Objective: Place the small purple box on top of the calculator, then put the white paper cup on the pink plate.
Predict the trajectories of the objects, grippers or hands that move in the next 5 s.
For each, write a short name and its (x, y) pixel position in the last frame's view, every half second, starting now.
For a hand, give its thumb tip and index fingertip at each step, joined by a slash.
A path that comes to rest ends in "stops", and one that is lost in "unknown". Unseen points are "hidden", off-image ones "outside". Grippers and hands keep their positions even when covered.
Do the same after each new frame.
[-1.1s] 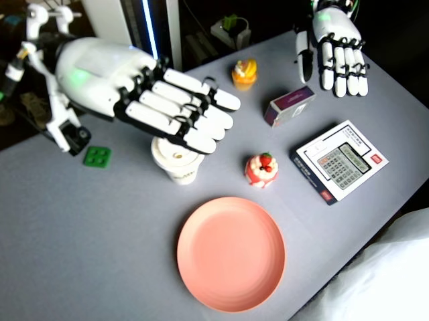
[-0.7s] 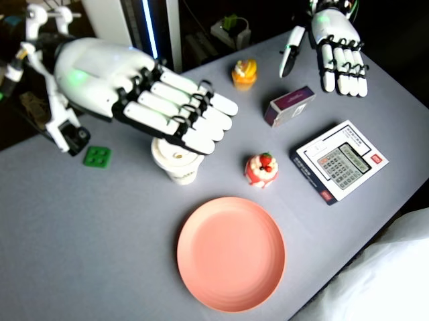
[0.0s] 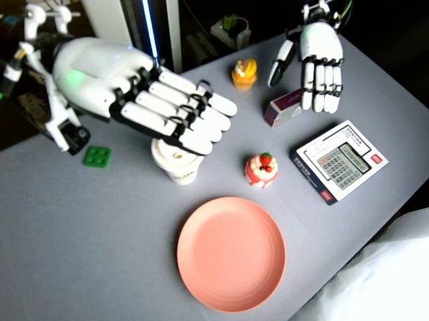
small purple box: (290, 106) (289, 104) (290, 96) (326, 100) (353, 122) (350, 135) (347, 146) stops
left robot hand: (184, 104)/(235, 110) (183, 105)/(234, 112) (183, 106)/(233, 113) (184, 106)/(235, 113) (185, 108)/(235, 114) (185, 109)/(235, 115) (184, 110)/(234, 115) (179, 110)/(227, 114) (180, 122)/(221, 139) (180, 134)/(227, 161) (176, 137)/(213, 159)
right robot hand: (270, 85)/(306, 109) (276, 95)/(295, 121) (285, 89)/(295, 114) (316, 91)/(335, 115) (336, 124)/(363, 136) (327, 131)/(372, 152) (319, 134)/(382, 162) (325, 101)/(396, 114) (324, 86)/(398, 82) (322, 88)/(393, 83) (324, 89)/(393, 85)

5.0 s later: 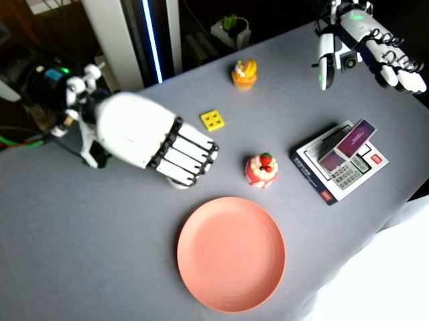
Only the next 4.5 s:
white paper cup: (177, 157) (200, 177) hidden (239, 227) (241, 225) stops
left robot hand: (176, 137)/(212, 159) (199, 148)/(252, 166) (235, 195)/(283, 222) (241, 201)/(286, 262) (244, 192)/(297, 252) (248, 183)/(308, 242) (235, 142)/(307, 177) (198, 84)/(283, 67) outside outside
right robot hand: (324, 89)/(393, 85) (320, 89)/(387, 88) (319, 89)/(381, 88) (321, 88)/(383, 85) (323, 87)/(385, 83) (324, 86)/(387, 82) (322, 82)/(384, 75) (322, 72)/(388, 61) (325, 56)/(388, 38) (328, 40)/(387, 15)

